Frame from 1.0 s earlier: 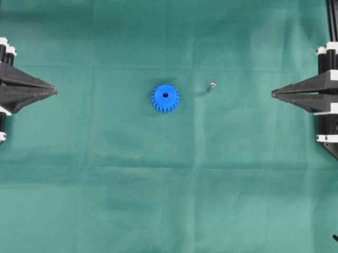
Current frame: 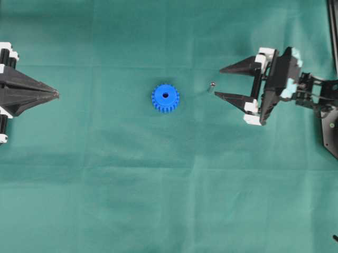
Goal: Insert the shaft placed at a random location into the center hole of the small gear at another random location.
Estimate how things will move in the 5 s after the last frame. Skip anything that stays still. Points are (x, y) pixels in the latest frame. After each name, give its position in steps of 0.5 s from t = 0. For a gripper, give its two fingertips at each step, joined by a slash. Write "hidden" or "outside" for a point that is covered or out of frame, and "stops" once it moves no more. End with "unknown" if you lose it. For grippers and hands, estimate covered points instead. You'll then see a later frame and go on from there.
small metal shaft: (212, 87) (212, 87) (212, 87) (211, 86) (207, 83) (183, 85) (166, 87) (166, 91) (166, 92) (165, 94) (166, 95)
robot's right gripper: (215, 95)/(223, 68) (207, 95)/(215, 72) (208, 87)/(212, 79) (209, 85)/(212, 76) (211, 83)/(214, 74) (174, 86)/(177, 76) (160, 88)/(163, 78) (160, 93)/(163, 83) (161, 94)/(163, 84) (158, 97)/(161, 88) (159, 98)/(161, 89)

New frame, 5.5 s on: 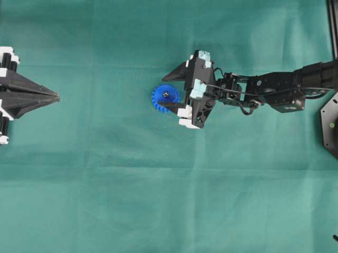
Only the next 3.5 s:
robot's right gripper: (156, 108)/(164, 78) (155, 97)/(162, 64) (165, 96)/(171, 62) (218, 106)/(222, 69) (230, 107)/(233, 70) stops

